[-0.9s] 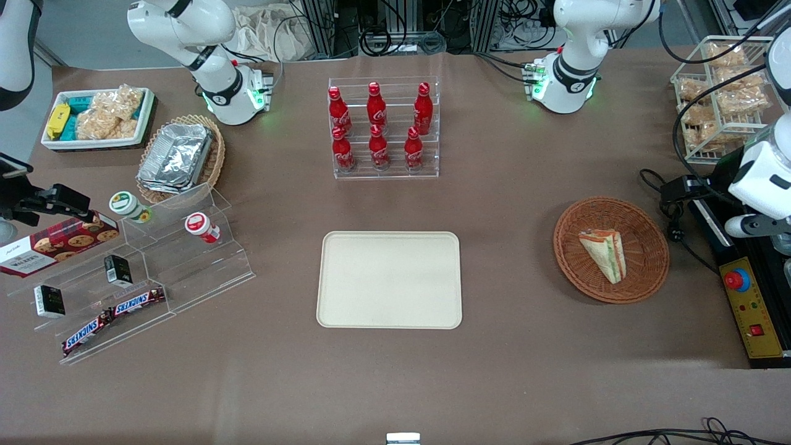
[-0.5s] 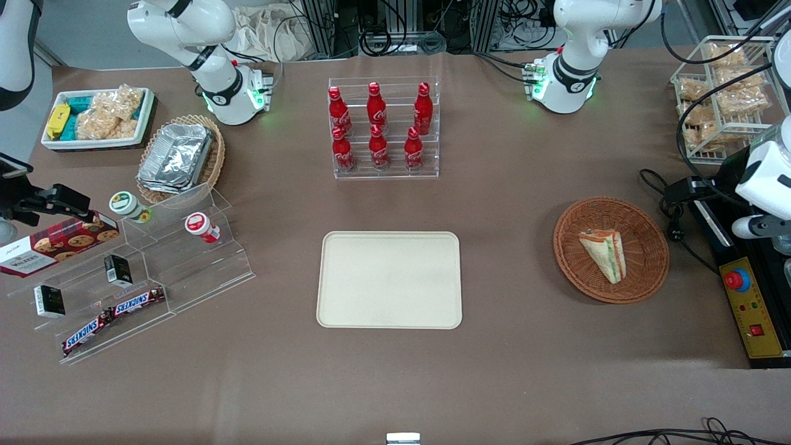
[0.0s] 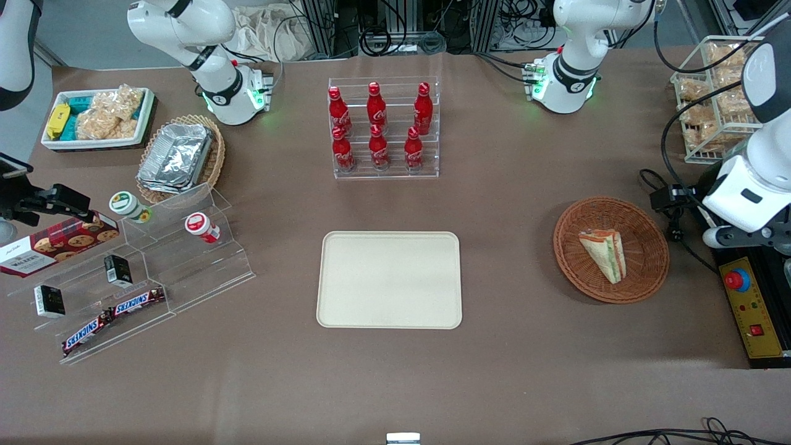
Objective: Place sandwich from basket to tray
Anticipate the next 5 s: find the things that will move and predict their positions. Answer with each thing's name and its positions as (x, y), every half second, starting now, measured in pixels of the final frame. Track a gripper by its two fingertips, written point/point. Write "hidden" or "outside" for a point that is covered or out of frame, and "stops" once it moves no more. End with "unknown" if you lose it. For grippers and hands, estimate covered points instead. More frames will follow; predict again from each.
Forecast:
wrapped triangular sandwich: (604, 253) (604, 253) (604, 253) (604, 253) (604, 253) (604, 253) (606, 250) (611, 240) (616, 231) (550, 241) hidden
gripper: (656, 214)/(708, 210) (661, 203)/(711, 197) (650, 214)/(697, 208) (632, 239)/(671, 232) (614, 255)/(646, 242) (603, 265)/(632, 251) (604, 264)/(621, 255) (622, 252)/(630, 248) (639, 230)/(645, 228) (556, 242)/(562, 242) (465, 260)/(470, 261)

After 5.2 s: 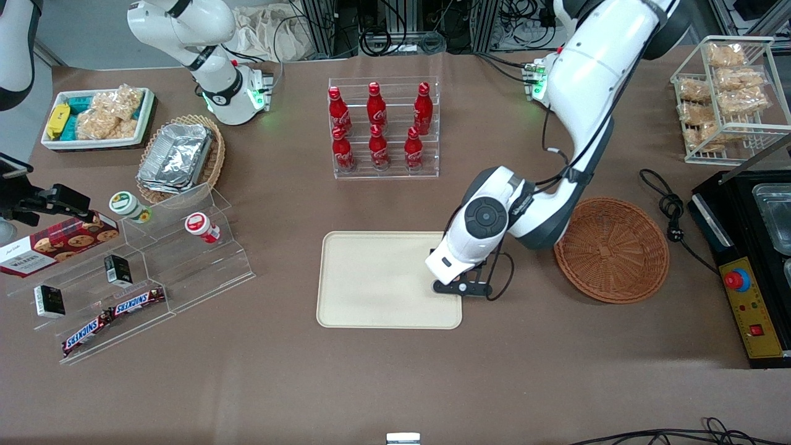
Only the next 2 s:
gripper: (449, 270)/(455, 270) (434, 288)/(446, 289) (444, 280)/(480, 281) (486, 274)/(527, 271) (614, 262)/(666, 263)

